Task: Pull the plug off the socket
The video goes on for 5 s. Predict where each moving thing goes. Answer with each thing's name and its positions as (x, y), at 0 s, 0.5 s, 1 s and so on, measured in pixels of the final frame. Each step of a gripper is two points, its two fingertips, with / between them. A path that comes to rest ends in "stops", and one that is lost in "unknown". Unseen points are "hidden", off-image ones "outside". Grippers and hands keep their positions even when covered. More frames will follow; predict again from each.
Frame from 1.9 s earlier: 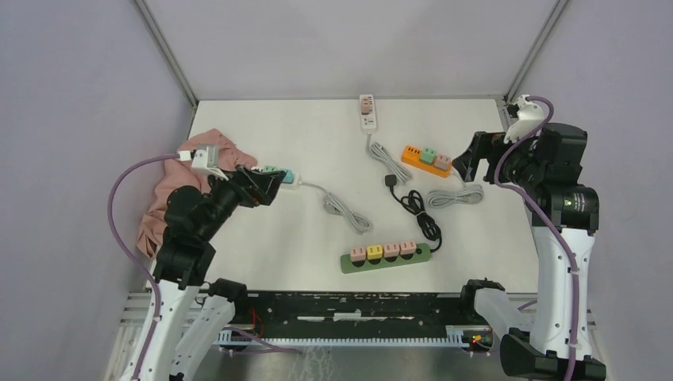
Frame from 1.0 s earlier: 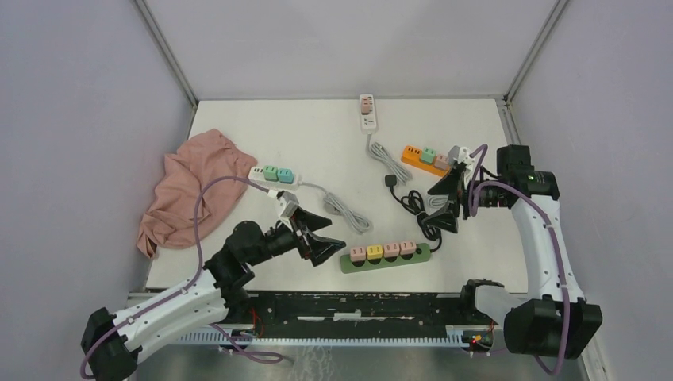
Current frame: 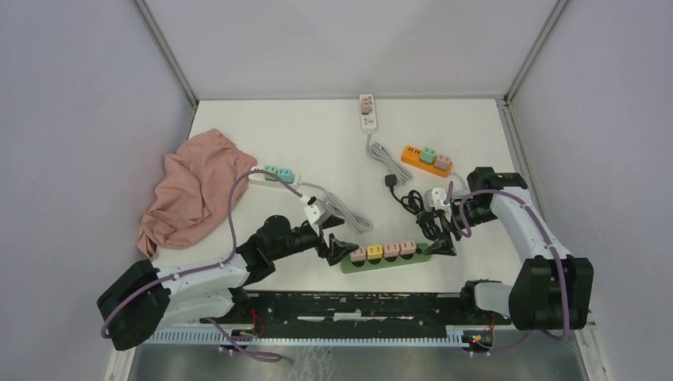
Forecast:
robot's left gripper: (345, 222)/(358, 246) (366, 225)/(376, 252) (376, 227)/(385, 253) (376, 238)/(382, 258) (374, 245)/(378, 260) (376, 246)/(380, 258) stops
robot's right gripper: (422, 252)/(416, 223) (417, 253)/(411, 227) (410, 253)/(404, 232) (410, 254)/(404, 238) stops

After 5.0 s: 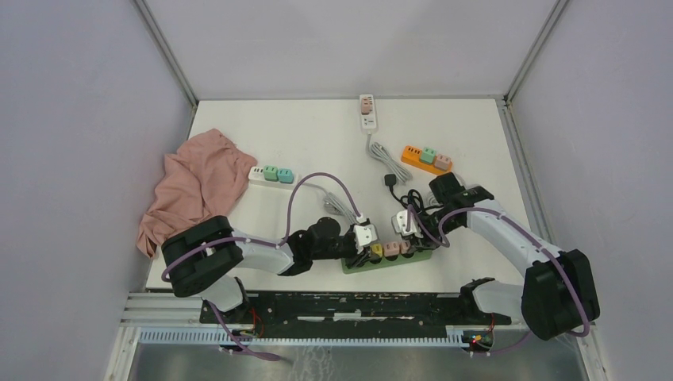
pink cube plug: (408, 248) (408, 248) (408, 248) (409, 248) (411, 238) (405, 230) (399, 222) (392, 214) hidden hidden hidden
robot's left gripper: (376, 246)/(378, 255) (376, 247)/(378, 255) (377, 247)/(379, 255) (376, 247)/(379, 255) (367, 242)/(374, 260) (362, 223)/(374, 247) (356, 204)/(376, 217) (363, 208)/(386, 218) (379, 208)/(397, 216) (375, 211)/(387, 217) (320, 206)/(332, 208)
robot's right gripper: (407, 251)/(404, 243) (405, 250)/(403, 241) (407, 252)/(403, 244) (409, 250)/(407, 241) (410, 243)/(408, 234) (399, 223)/(399, 217) (388, 209)/(390, 209) (386, 206)/(389, 207) (386, 206)/(389, 207) (384, 205)/(391, 207) (387, 205)/(394, 206)

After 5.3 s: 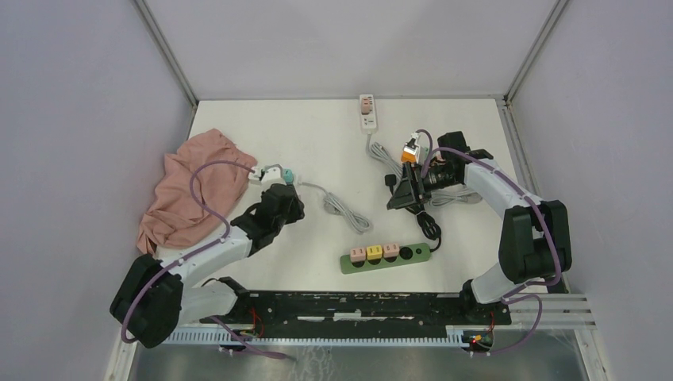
robot's left gripper: (290, 207)/(301, 204) (270, 210)/(280, 204) (266, 208)/(276, 203) (256, 218)/(276, 206) (278, 206)/(302, 195) (340, 213)/(355, 229) (343, 220)/(359, 241) (344, 222)/(358, 244) (349, 229)/(361, 252) (358, 242)/(366, 265) (369, 247)/(372, 257)
robot's right gripper: (387, 206)/(395, 206) (388, 206)/(395, 206) (388, 206)/(396, 206) (389, 206)/(396, 206) (394, 214)/(398, 205) (411, 261)/(402, 229) (404, 265)/(393, 237) (395, 264)/(387, 244) (392, 255)/(389, 246) stops

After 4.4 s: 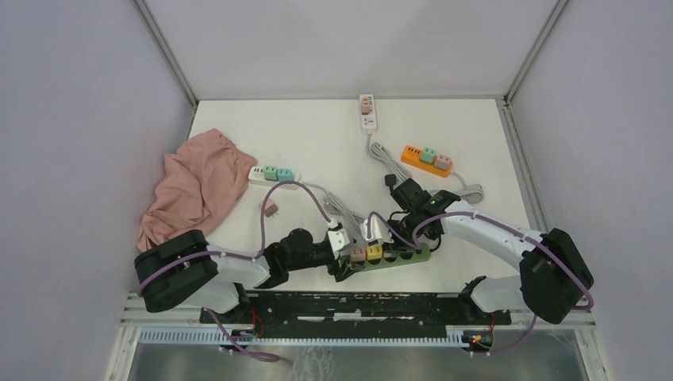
robot's left gripper: (357, 242)/(365, 266) (366, 245)/(371, 258) (370, 248)/(373, 257) (372, 250)/(374, 259) (372, 250)/(374, 258) (373, 248)/(376, 256) (375, 250)/(377, 258) stops

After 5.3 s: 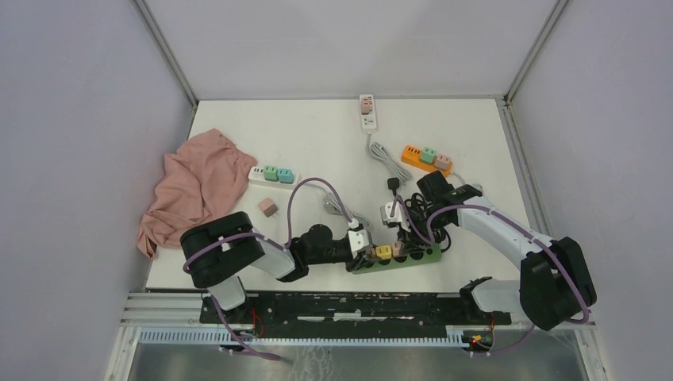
pink cube plug: (400, 248) (400, 250) (400, 248) (397, 239) (393, 227) (385, 214) (387, 214) hidden hidden hidden (311, 206)
robot's left gripper: (379, 249)/(381, 258) (380, 250)/(381, 259) (380, 250)/(382, 258) (371, 242)/(378, 260) (359, 222)/(373, 246) (355, 208)/(371, 221) (360, 206)/(380, 215) (369, 211)/(393, 222) (378, 212)/(389, 217) (369, 216)/(381, 222) (325, 214)/(337, 217)
robot's right gripper: (399, 253)/(397, 244) (398, 255)/(395, 246) (399, 252)/(397, 244) (400, 242)/(399, 234) (394, 229)/(394, 222) (384, 213)/(387, 211) (383, 212)/(386, 212) (383, 211)/(386, 212) (383, 211)/(385, 212) (382, 209)/(388, 210) (390, 213)/(396, 206)

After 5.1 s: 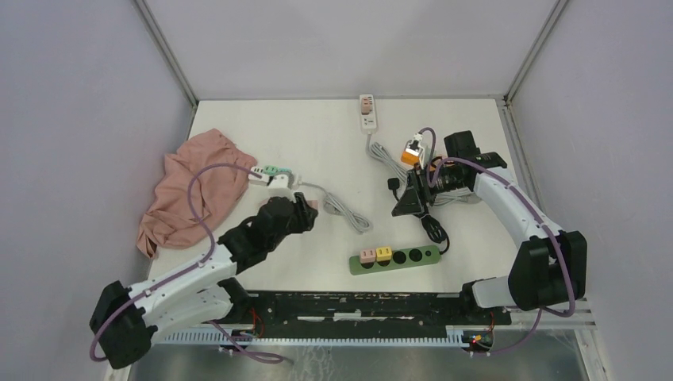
pink cube plug: (311, 206) hidden hidden hidden hidden hidden hidden hidden (251, 217) stops
robot's left gripper: (304, 211)/(316, 211) (265, 218)/(275, 211) (246, 214)/(254, 205) (245, 218)/(253, 208) (244, 221)/(253, 208) (247, 220)/(257, 206) (284, 206)/(295, 196) (336, 223)/(342, 231) (338, 230)/(347, 252) (348, 243)/(356, 269) (353, 242)/(362, 266)
robot's right gripper: (392, 212)/(398, 204) (395, 214)/(400, 204) (395, 214)/(401, 205) (395, 214)/(401, 205) (396, 214)/(401, 205) (396, 213)/(402, 204) (398, 216)/(401, 203) (401, 225)/(401, 208) (406, 243)/(401, 213) (400, 261)/(392, 236) (386, 262)/(379, 243)

